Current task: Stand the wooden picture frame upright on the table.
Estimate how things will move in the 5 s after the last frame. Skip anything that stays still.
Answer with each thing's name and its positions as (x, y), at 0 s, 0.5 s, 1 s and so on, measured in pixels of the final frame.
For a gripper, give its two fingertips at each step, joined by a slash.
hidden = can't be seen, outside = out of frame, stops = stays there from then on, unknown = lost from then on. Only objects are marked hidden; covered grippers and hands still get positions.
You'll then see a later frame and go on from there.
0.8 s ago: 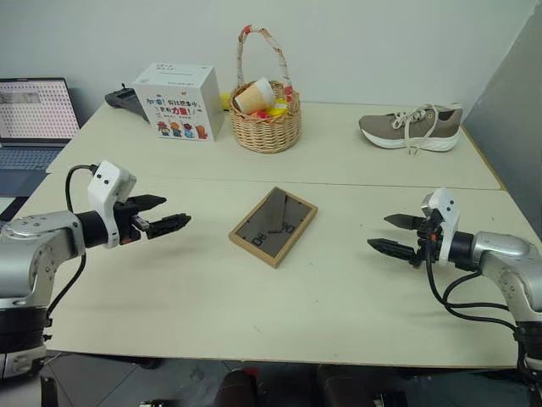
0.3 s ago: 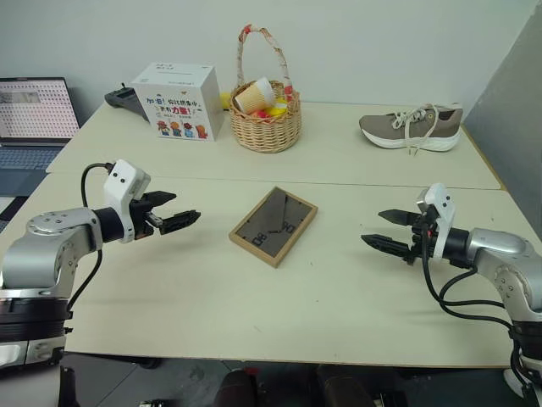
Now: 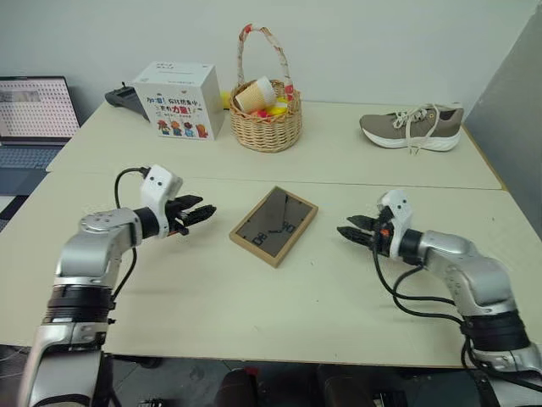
wooden picture frame: (274, 226) (275, 226) (278, 229) (275, 241) (268, 255) (265, 256) (254, 254) (253, 251) (256, 242) (260, 237) (265, 231)
left gripper: (217, 208)/(203, 198) (237, 217)/(235, 211) (249, 229)/(249, 226) (245, 246)/(244, 244) (237, 264)/(235, 263) (240, 271)/(235, 275) (256, 271)/(248, 279) (266, 272)/(258, 279) (267, 269)/(261, 275) (271, 270)/(265, 275) (275, 270)/(269, 275)
right gripper: (336, 228)/(346, 218) (317, 222)/(321, 217) (308, 223)/(310, 220) (303, 234)/(304, 231) (296, 248)/(298, 246) (293, 252)/(294, 250) (283, 258)/(285, 255) (292, 253)/(294, 250) (315, 239)/(316, 235) (309, 236)/(311, 225) (303, 234)/(305, 215)

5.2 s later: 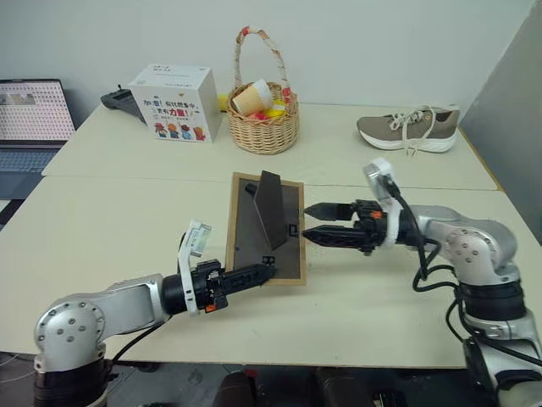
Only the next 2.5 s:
wooden picture frame: (267, 229) (265, 235) (277, 244) (280, 240) (275, 195) (276, 209)
left gripper: (276, 270)/(270, 276) (273, 269)/(267, 275) (283, 279)/(276, 284) (284, 267)/(277, 273) (236, 238)/(210, 220) (235, 239)/(207, 215)
right gripper: (301, 233)/(303, 211) (319, 224)/(322, 186) (298, 233)/(288, 200) (299, 223)/(295, 209) (292, 213)/(280, 224) (286, 230)/(277, 241)

